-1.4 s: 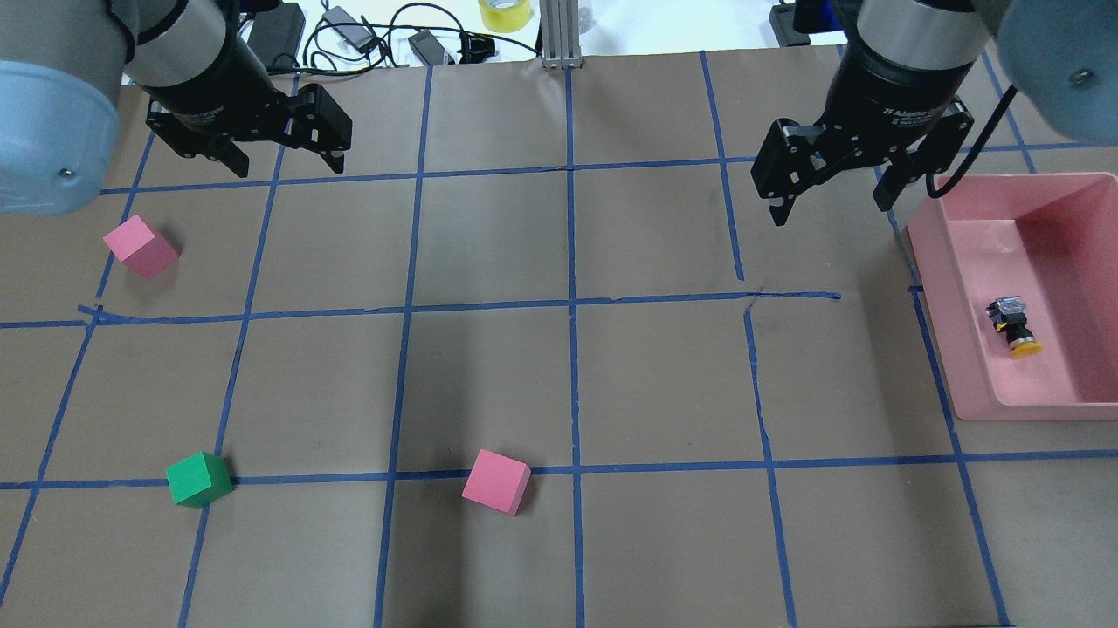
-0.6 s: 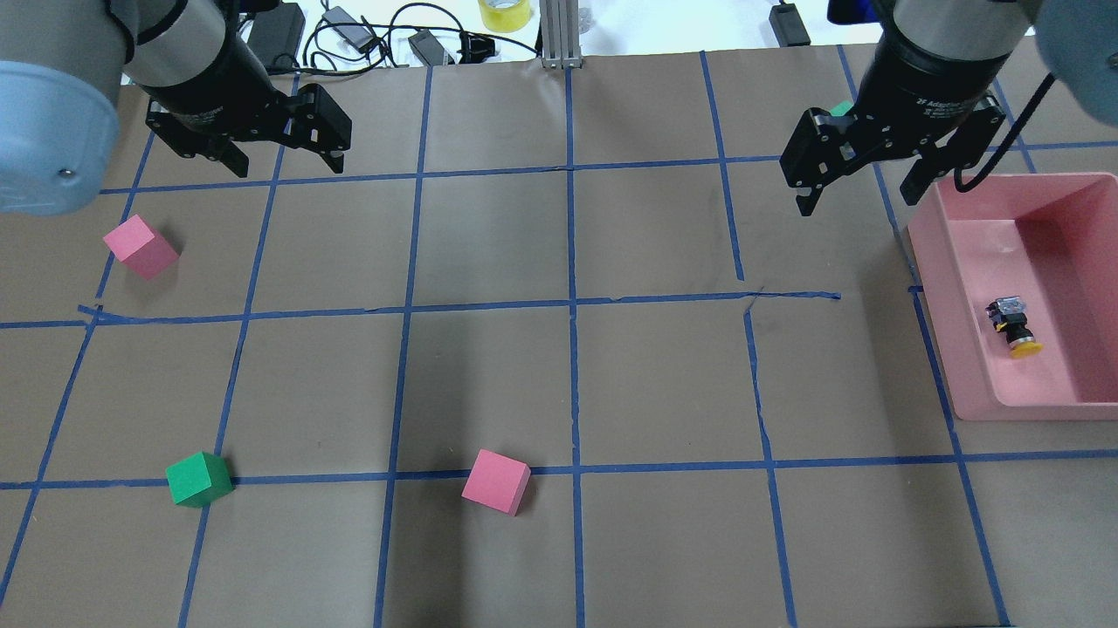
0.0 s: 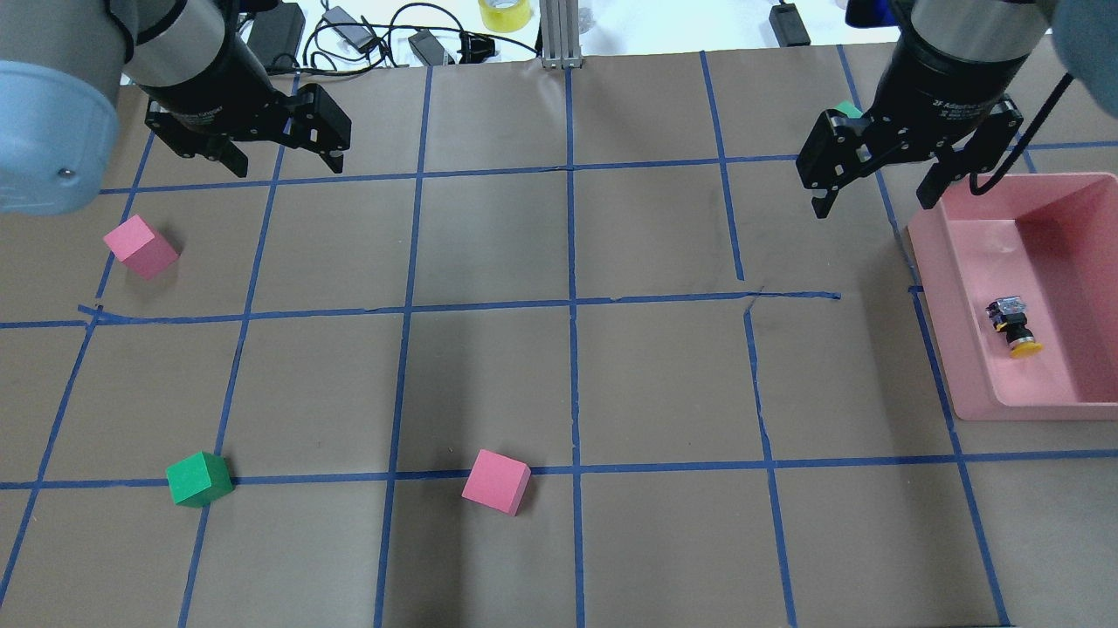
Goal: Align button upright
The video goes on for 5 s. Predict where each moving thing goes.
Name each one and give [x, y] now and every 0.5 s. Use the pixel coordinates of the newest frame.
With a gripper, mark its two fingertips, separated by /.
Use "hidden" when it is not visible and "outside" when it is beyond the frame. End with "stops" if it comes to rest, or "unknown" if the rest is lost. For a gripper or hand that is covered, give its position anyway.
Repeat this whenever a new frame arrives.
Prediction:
robot's right gripper: [822, 211]/[918, 203] [935, 215]/[1028, 210] [1024, 242]/[1109, 243] [1029, 299]/[1106, 305] [1003, 333]/[1074, 340] [985, 353]/[1053, 361] [991, 372]/[1027, 376] [1059, 341]/[1059, 341] [1071, 300]/[1072, 300] [1022, 322]/[1070, 326] [999, 332]/[1075, 337]

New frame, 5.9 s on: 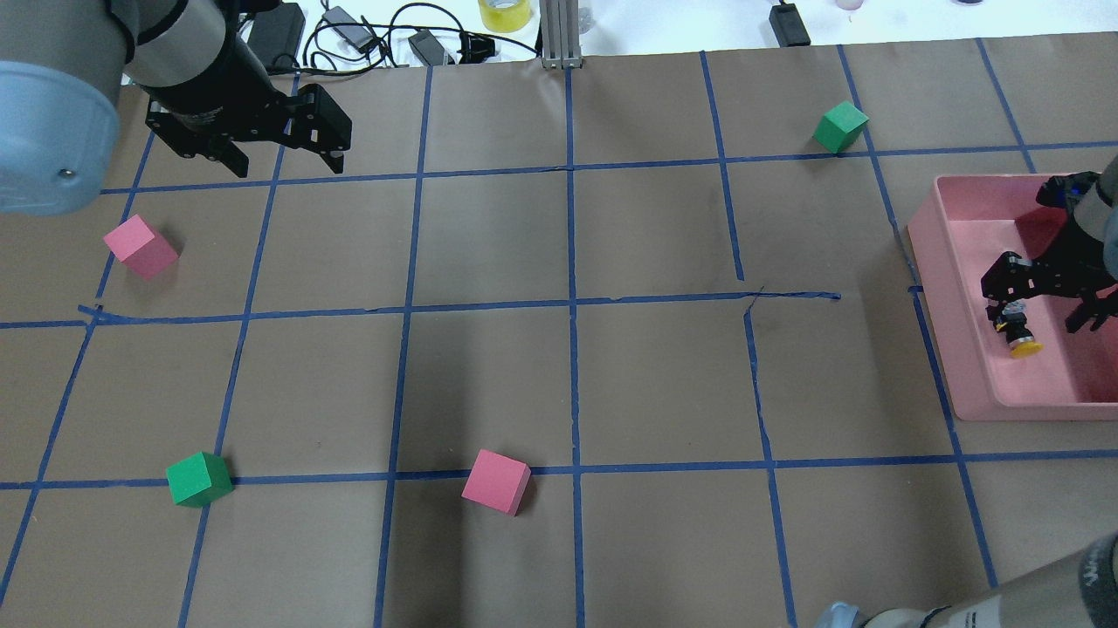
black push button with yellow cap: [1013, 326] [1013, 326] [1014, 327] [1016, 326] [1032, 306] [1075, 261] [1061, 217] [974, 188] [868, 171] [751, 176] [644, 197]
robot's right gripper: [994, 316]/[1067, 327] [990, 322]/[1065, 331] [978, 331]/[1049, 339] [979, 345]/[1021, 351] [1011, 340]/[1017, 341] [1062, 293]/[1069, 293] [1062, 250]/[1069, 250] [952, 220]/[959, 220] [855, 200]/[861, 200] [736, 200]/[742, 199] [638, 218]/[643, 217]

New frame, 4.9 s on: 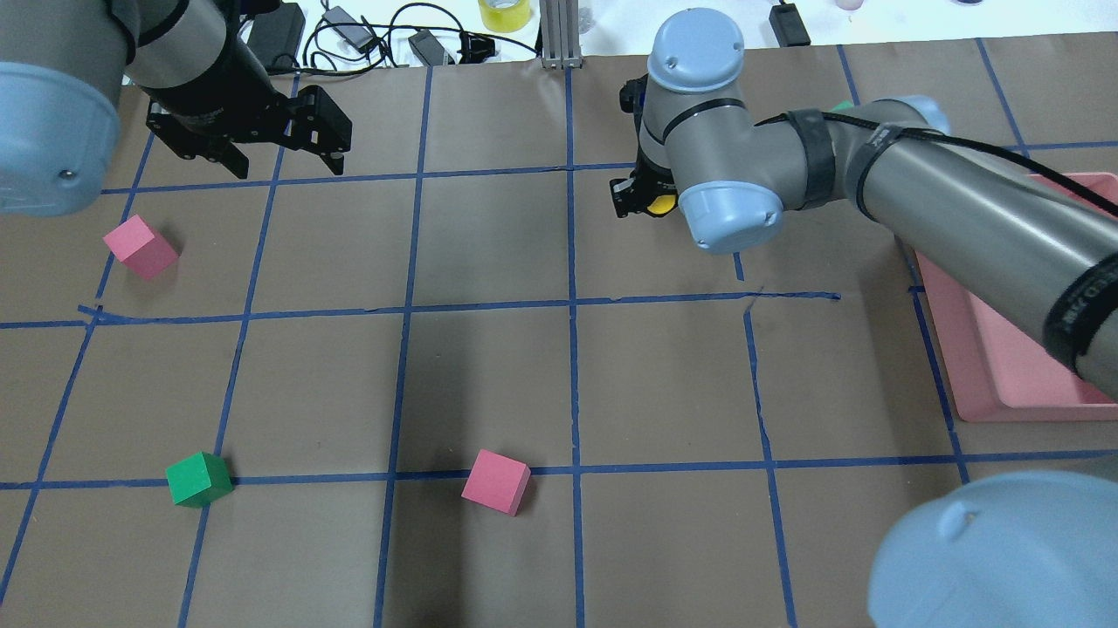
black push button with yellow cap: [659, 192] [595, 215] [567, 229] [559, 237] [556, 244] [553, 251] stops
robot's left gripper: [250, 173]/[337, 168] [250, 173]/[337, 168] [250, 173]/[337, 168] [250, 173]/[337, 168] [250, 174]/[337, 169] [251, 175]/[338, 170] [253, 171]/[339, 166] [261, 175]/[346, 170] [309, 210]/[386, 205] [400, 258]/[468, 251] [464, 283]/[525, 273]
robot's right gripper: [654, 214]/[659, 213] [585, 235]/[590, 234] [560, 250]/[564, 249] [550, 254]/[555, 253] [549, 257]/[555, 256] [530, 266]/[564, 263] [512, 265]/[569, 263] [567, 252]/[627, 241] [698, 226]/[771, 216] [760, 221]/[843, 212] [768, 201]/[854, 192]

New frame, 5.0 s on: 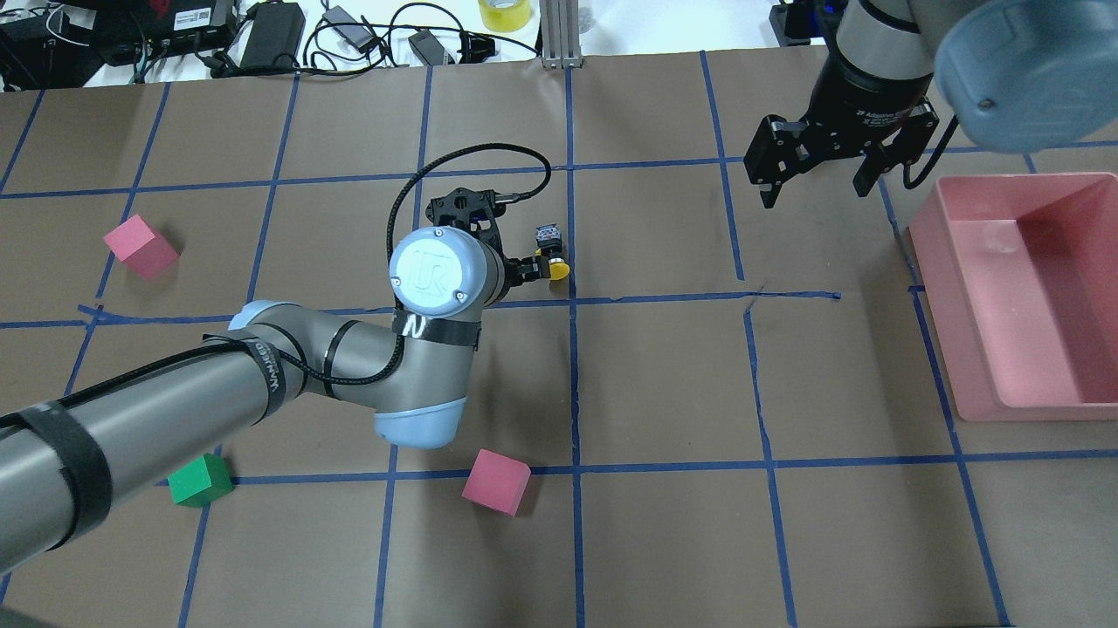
robot's left gripper: [467, 283]/[528, 272] [502, 274]/[559, 263] [517, 272]/[573, 260] [515, 264]/[574, 254] [517, 259]/[575, 251] [522, 254]/[580, 256] [531, 261]/[588, 268] [539, 261]/[589, 269] [543, 256]/[569, 260] [539, 247]/[565, 251] [516, 221]/[543, 222]

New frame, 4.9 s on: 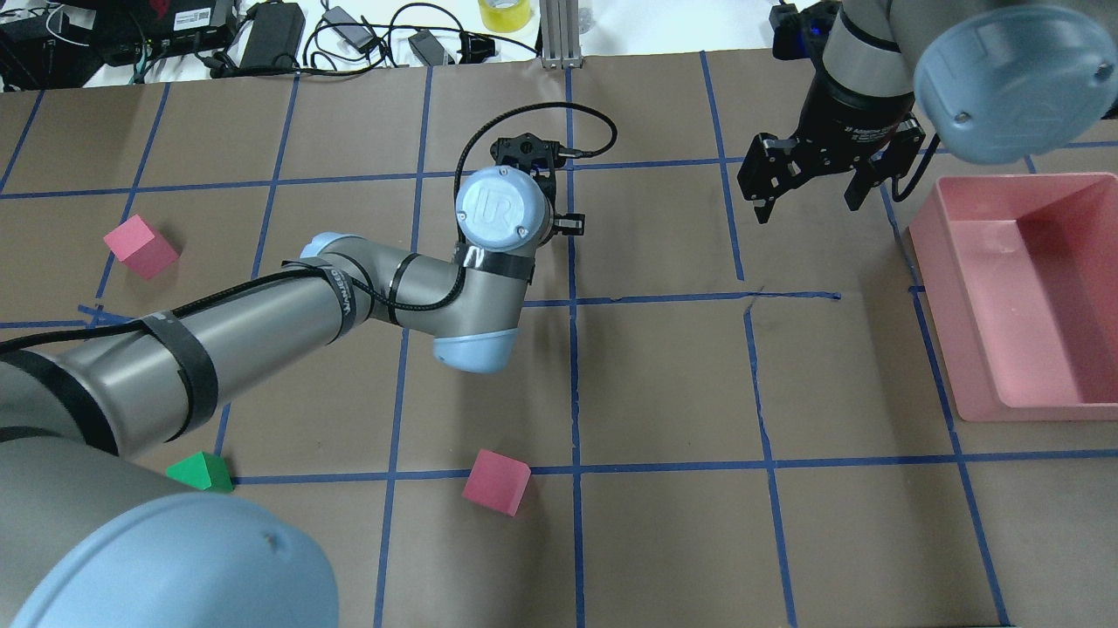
black push button with yellow cap: hidden [511, 210] [506, 215] [525, 232] [544, 249] [560, 264] [566, 276] [570, 284] stops
robot's left gripper: [524, 225]/[550, 226] [504, 229]/[531, 223] [505, 235]/[529, 218] [522, 232]/[540, 209] [544, 244]/[558, 219] [568, 276]/[578, 250] [572, 281]/[581, 255] [570, 294]/[581, 262] [543, 265]/[567, 207] [483, 216]/[528, 162] [370, 197]/[439, 181]

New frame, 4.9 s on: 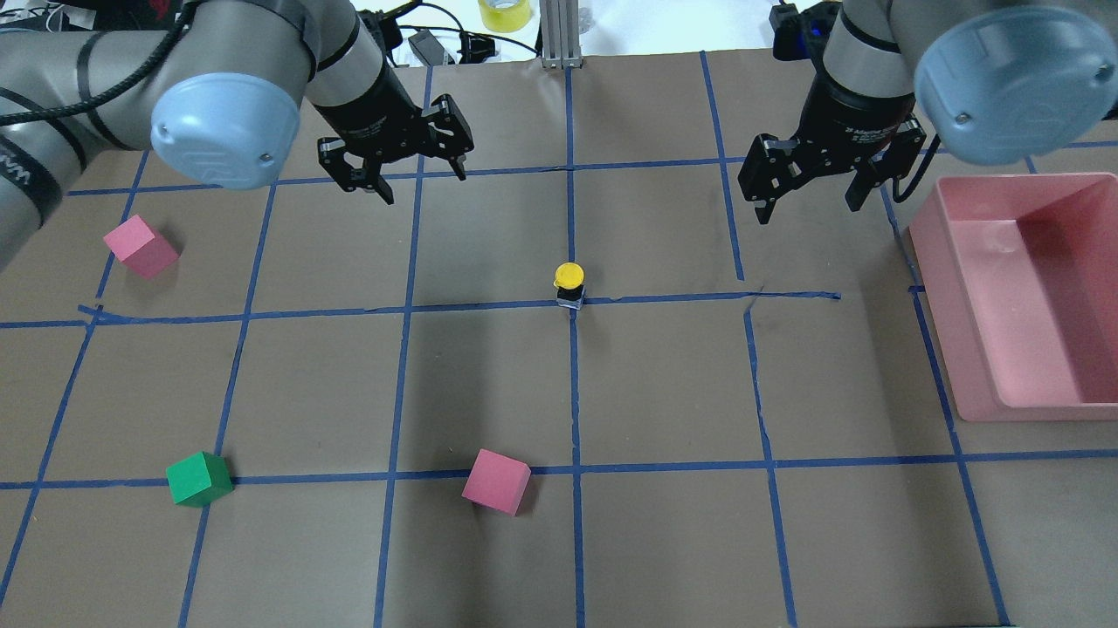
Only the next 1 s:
robot's left gripper: [390, 199]/[456, 177] [288, 201]/[372, 202] [269, 240]/[358, 242]

